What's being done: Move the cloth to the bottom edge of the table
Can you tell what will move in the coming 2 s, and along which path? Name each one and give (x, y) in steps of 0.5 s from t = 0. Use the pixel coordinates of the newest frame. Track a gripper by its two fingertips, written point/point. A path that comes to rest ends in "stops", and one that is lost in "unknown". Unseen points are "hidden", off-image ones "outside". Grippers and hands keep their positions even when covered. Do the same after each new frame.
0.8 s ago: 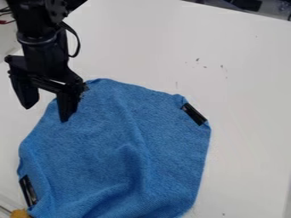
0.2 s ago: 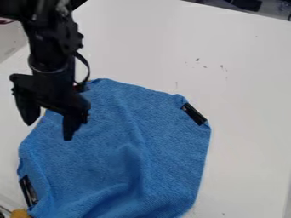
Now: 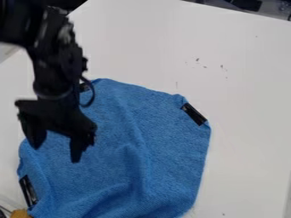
blue cloth: (115, 153) (115, 153) (113, 153) (103, 150) (90, 147)
black robot gripper: (36, 149)/(75, 162) (29, 182)/(69, 186) (27, 183)/(63, 185) (13, 169)/(50, 166) (0, 157)/(30, 152)

